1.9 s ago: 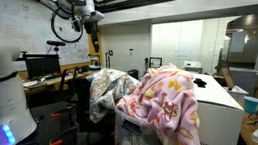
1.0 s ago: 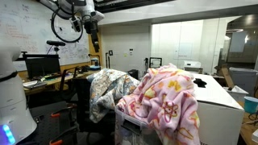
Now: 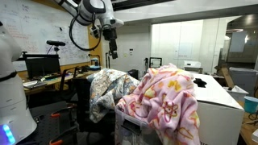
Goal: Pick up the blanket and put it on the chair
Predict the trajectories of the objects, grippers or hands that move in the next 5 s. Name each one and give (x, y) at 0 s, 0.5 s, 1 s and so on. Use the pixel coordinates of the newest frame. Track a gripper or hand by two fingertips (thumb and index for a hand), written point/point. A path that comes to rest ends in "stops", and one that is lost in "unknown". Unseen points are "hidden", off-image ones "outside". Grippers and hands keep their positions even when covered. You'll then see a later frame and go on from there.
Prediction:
pink patterned blanket: (164, 103) (164, 103) (164, 103) (164, 103) (164, 103) (160, 101) (155, 99) (151, 96) (149, 93) (148, 91) (146, 90)
gripper: (116, 58)/(114, 59) (134, 64)/(130, 64) (152, 70)/(146, 69) (164, 79)/(157, 77) (164, 84)/(160, 83) (159, 83)/(158, 83) (140, 70)/(140, 69) (132, 62)/(132, 61) (130, 53)/(130, 53) (129, 48)/(128, 48) (125, 48)/(124, 47)

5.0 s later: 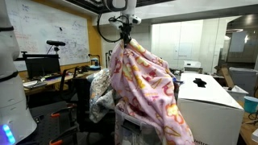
pink patterned blanket: (146, 90) (143, 88) (138, 83) (133, 83) (129, 91) (127, 96) (126, 99) (126, 103) (127, 107) stops
gripper: (125, 48)/(124, 47) (120, 41)/(119, 41) (118, 26)/(118, 25) (112, 25)/(111, 24) (101, 33)/(101, 33) (94, 38)/(93, 37) (89, 44)/(88, 44) (91, 46)/(88, 43) (100, 44)/(94, 40) (115, 45)/(110, 41) (121, 58)/(119, 53)

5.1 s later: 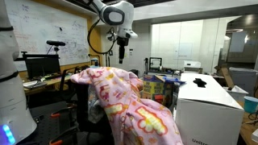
gripper: (121, 63)/(120, 59) (113, 88)/(118, 82) (109, 99)/(120, 93) (110, 107)/(125, 104) (124, 105)/(140, 105) (128, 110)/(142, 109) (134, 112)/(147, 108) (132, 122)/(143, 116) (134, 119)/(138, 116) (134, 111)/(135, 111) (133, 98)/(134, 98)

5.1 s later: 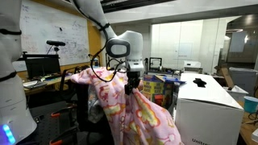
pink patterned blanket: (127, 106) (126, 104) (126, 102) (126, 100) (123, 97) (121, 92) (116, 87) (114, 85) (114, 90) (115, 95) (115, 95)
human hand: outside outside outside outside (9, 22)/(13, 26) (11, 20)/(15, 23) (15, 21)/(17, 24) (18, 24)/(20, 26) outside outside outside
gripper: (133, 96)/(133, 96) (130, 72)/(130, 72) (123, 53)/(123, 53) (117, 42)/(117, 42) (112, 34)/(112, 34) (106, 29)/(106, 29) (99, 30)/(99, 30) (96, 32)/(96, 32) (102, 33)/(101, 30) (111, 33)/(108, 30) (123, 44)/(122, 41)

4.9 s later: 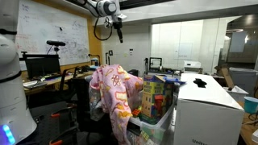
pink patterned blanket: (115, 95) (115, 95) (115, 95) (115, 95) (115, 92) (114, 89) (113, 89) (110, 91) (107, 92) stops
black office chair: (103, 111) (103, 111) (103, 111) (103, 111) (103, 111) (103, 111) (102, 111) (99, 110) (96, 109) stops
grey and white patterned blanket: (110, 91) (110, 91) (110, 91) (110, 91) (110, 91) (110, 91) (108, 91) (105, 91) (102, 91) stops
gripper: (122, 42)/(121, 39) (125, 61)/(128, 58) (118, 81)/(126, 78) (111, 90)/(119, 87) (108, 86)/(115, 82) (108, 77)/(112, 72) (103, 72)/(105, 66) (95, 71)/(98, 65) (92, 68)/(94, 62) (95, 67)/(95, 62) (108, 74)/(110, 70)

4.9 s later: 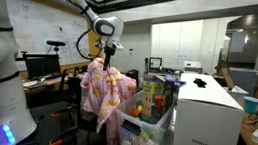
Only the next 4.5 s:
gripper: (105, 70)/(106, 66) (111, 89)/(115, 85) (103, 95)/(109, 91) (98, 86)/(103, 81) (101, 81)/(106, 76) (113, 75)/(117, 72) (126, 66)/(127, 65) (130, 58)/(127, 58) (129, 51)/(122, 52) (128, 45)/(119, 47)

